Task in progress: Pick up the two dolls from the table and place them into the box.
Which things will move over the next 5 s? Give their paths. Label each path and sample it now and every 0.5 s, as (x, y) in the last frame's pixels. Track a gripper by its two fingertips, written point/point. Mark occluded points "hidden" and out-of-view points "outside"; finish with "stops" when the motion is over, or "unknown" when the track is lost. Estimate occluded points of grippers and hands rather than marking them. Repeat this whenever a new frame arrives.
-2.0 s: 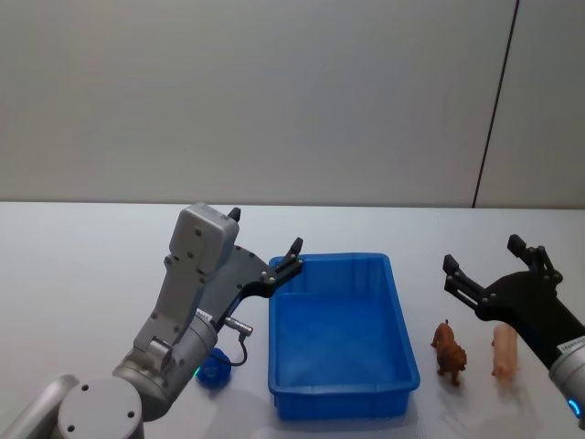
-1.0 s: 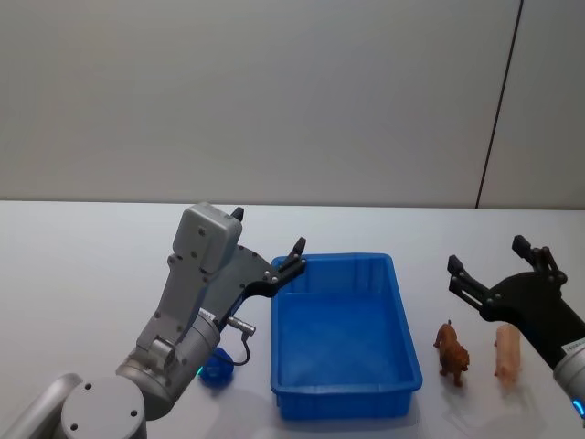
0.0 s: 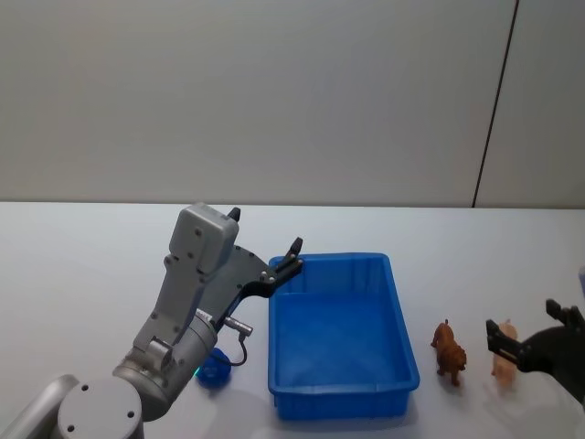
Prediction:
pink toy pig: (505, 353) (505, 353) (506, 353) (507, 353) (509, 351) (509, 334) (501, 300) (451, 273) (405, 271) (380, 302) (355, 332)
robot's right gripper: (488, 328)/(543, 307) (500, 349)/(555, 331) (490, 357)/(544, 342) (484, 362)/(536, 349) (491, 365)/(533, 356) (499, 356)/(519, 352) (493, 319)/(513, 314) (453, 281)/(473, 273) (384, 286)/(401, 275) (349, 304)/(377, 283) (357, 299)/(402, 267)

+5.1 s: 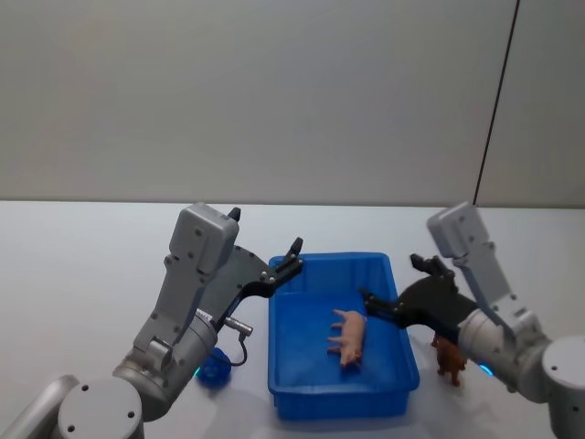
pink toy pig: (350, 338) (350, 338) (350, 338) (350, 338) (350, 338) (350, 338) (350, 338) (343, 337) (317, 334) stops
brown toy lion: (449, 352) (449, 352) (449, 352) (449, 352) (455, 351) (451, 323) (428, 289) (385, 281) (368, 359) stops
robot's right gripper: (363, 296)/(409, 265) (406, 308)/(454, 280) (426, 339)/(473, 311) (433, 362)/(480, 334) (440, 369)/(468, 353) (441, 352)/(461, 340) (423, 303)/(444, 289) (372, 287)/(392, 270) (337, 313)/(374, 279) (365, 308)/(409, 271) (403, 312)/(448, 276)

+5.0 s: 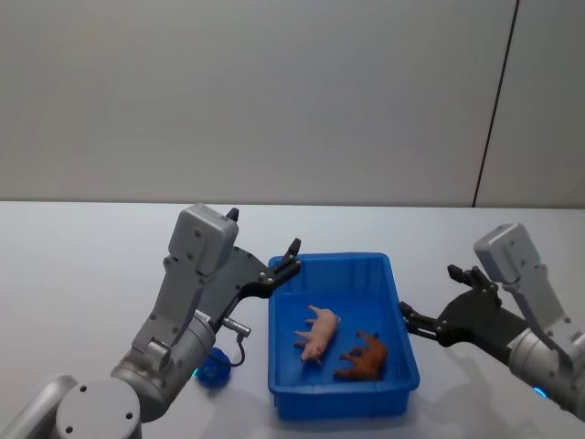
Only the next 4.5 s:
round blue toy: (213, 369) (213, 369) (213, 369) (213, 369) (213, 369) (213, 369) (214, 366) (220, 350) (249, 300) (298, 268)
robot's left gripper: (234, 213)/(293, 241) (202, 231)/(261, 261) (181, 276)/(238, 301) (183, 312)/(236, 338) (191, 338)/(238, 367) (193, 351)/(236, 381) (202, 352)/(229, 373) (211, 339)/(231, 355) (244, 283)/(260, 298) (297, 242)/(325, 271)
robot's right gripper: (403, 312)/(448, 276) (415, 313)/(460, 277) (419, 313)/(464, 278) stops

